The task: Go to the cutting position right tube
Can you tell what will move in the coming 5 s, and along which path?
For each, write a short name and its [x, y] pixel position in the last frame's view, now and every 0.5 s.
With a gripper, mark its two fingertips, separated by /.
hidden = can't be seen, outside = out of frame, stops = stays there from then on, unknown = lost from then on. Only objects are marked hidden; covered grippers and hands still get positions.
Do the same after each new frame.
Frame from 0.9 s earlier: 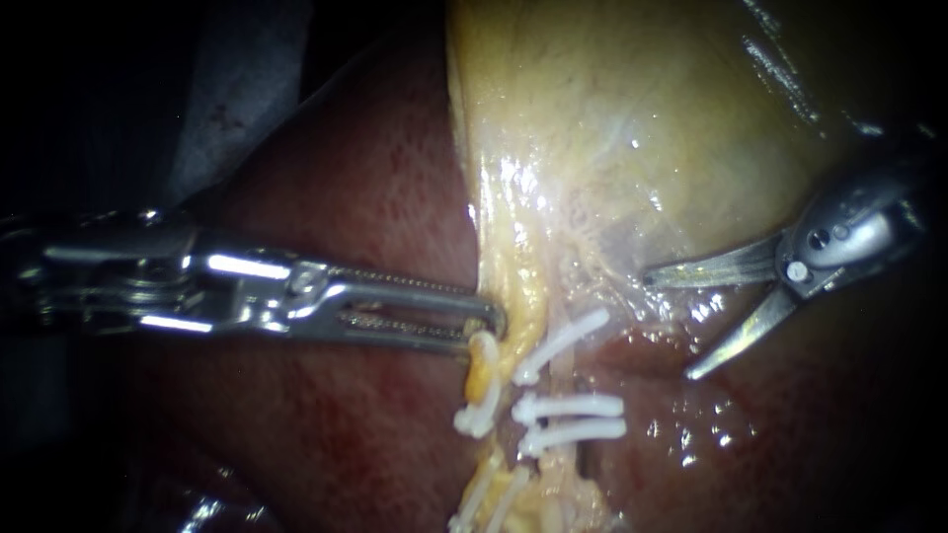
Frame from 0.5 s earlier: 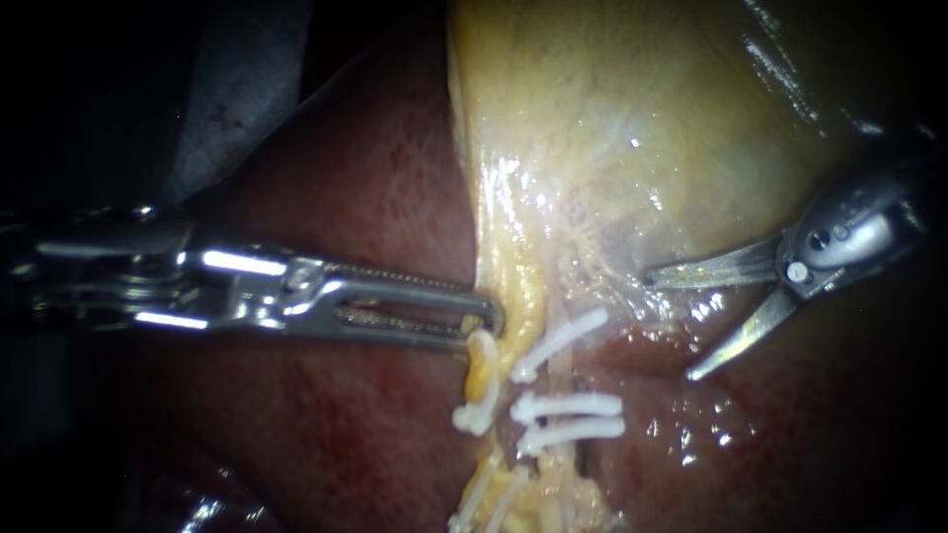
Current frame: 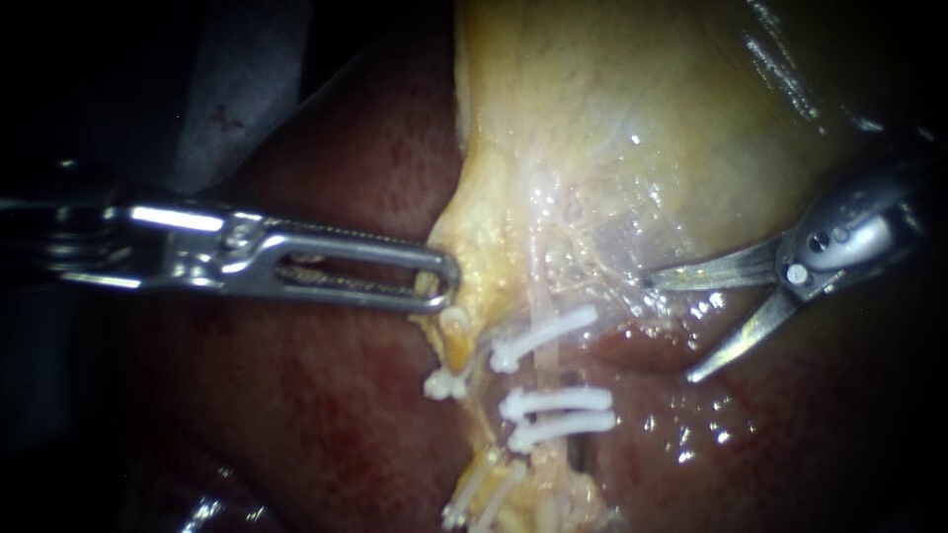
pale tube with white clips: [545, 378] [527, 370] [527, 370] [527, 370] [527, 370] [527, 370] [527, 369] [527, 369] [524, 372] [517, 372] [533, 379]
left gripper: [458, 281]/[440, 293] [420, 252]/[404, 269] stops
right gripper: [644, 281]/[690, 379] [633, 286]/[678, 383] [619, 287]/[646, 386] [587, 303]/[616, 392] [567, 326]/[591, 410] [551, 343]/[560, 403] [534, 360]/[528, 396] [515, 370]/[501, 392] [496, 364]/[481, 378] [493, 372]/[486, 378] [490, 373]/[486, 375]

